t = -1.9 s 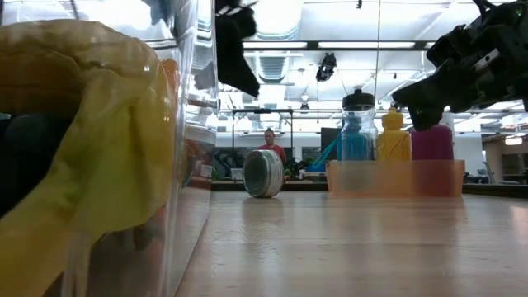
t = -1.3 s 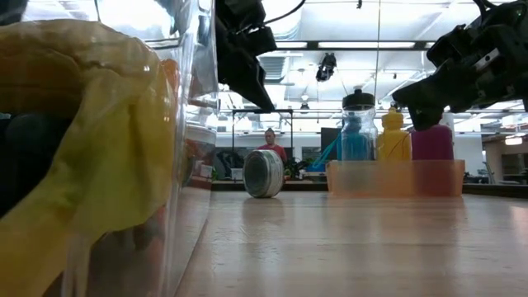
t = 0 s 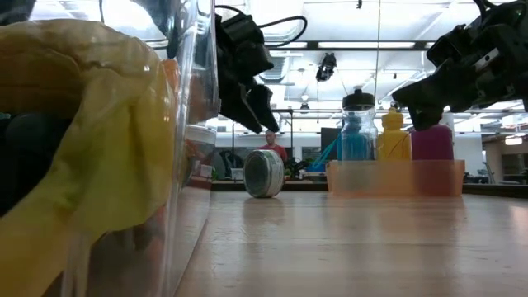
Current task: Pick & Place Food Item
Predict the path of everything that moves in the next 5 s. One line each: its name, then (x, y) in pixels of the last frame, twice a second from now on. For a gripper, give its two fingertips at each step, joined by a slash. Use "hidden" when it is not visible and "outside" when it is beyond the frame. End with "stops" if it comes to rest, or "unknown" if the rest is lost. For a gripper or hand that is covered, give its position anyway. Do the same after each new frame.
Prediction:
silver food can: (264, 173) (261, 174) (259, 172) (258, 166) (257, 161) (241, 121) (221, 80) hidden hidden hidden hidden
robot's left gripper: (277, 119)/(258, 119) (274, 147)/(259, 149) (269, 156)/(254, 157) (265, 156)/(259, 157) (266, 144)/(261, 144) (265, 92)/(262, 91) (232, 65)/(232, 63) (173, 63)/(177, 57) (105, 58)/(116, 53) (54, 78)/(76, 77) (17, 110)/(45, 112)

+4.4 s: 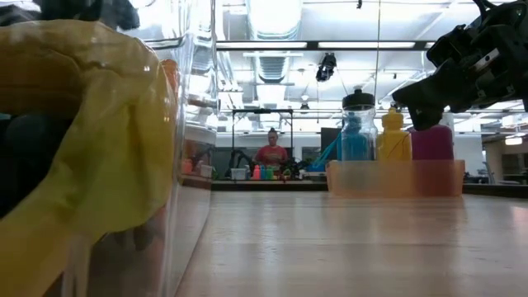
robot's left gripper: (64, 72)/(84, 69) (19, 104)/(47, 106) (10, 125)/(40, 126) outside/(46, 131) outside/(52, 129) (48, 98)/(89, 95) (165, 67)/(184, 55) (221, 56)/(232, 47) (258, 73)/(265, 64) (273, 62)/(275, 57) (268, 59)/(268, 59)

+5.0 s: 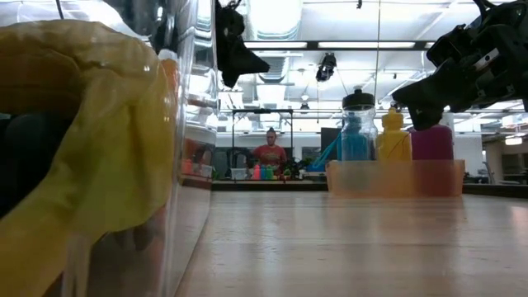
robot's left gripper: (268, 59)/(268, 59) (216, 59)/(216, 59) (163, 67)/(163, 67) (148, 77)/(148, 77) (138, 69)/(138, 69) (139, 80)/(139, 80) (140, 92)/(140, 92) stops
robot's right gripper: (393, 96)/(393, 96) (393, 96)/(393, 96) (393, 96)/(393, 96) (393, 96)/(393, 96) (393, 96)/(393, 96) (393, 96)/(393, 96) (393, 96)/(393, 96) (391, 86)/(391, 87) (402, 77)/(401, 78) (457, 6)/(456, 7) (445, 25)/(444, 25)

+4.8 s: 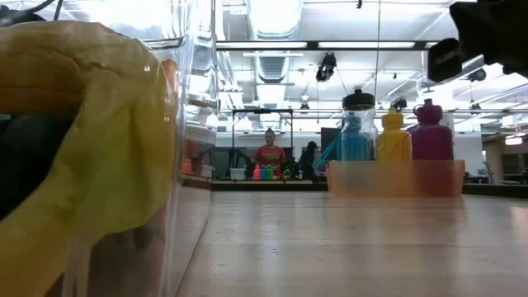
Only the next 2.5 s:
robot's right gripper: (452, 7)/(451, 7) (437, 32)/(436, 32) (435, 36)/(435, 36) stops

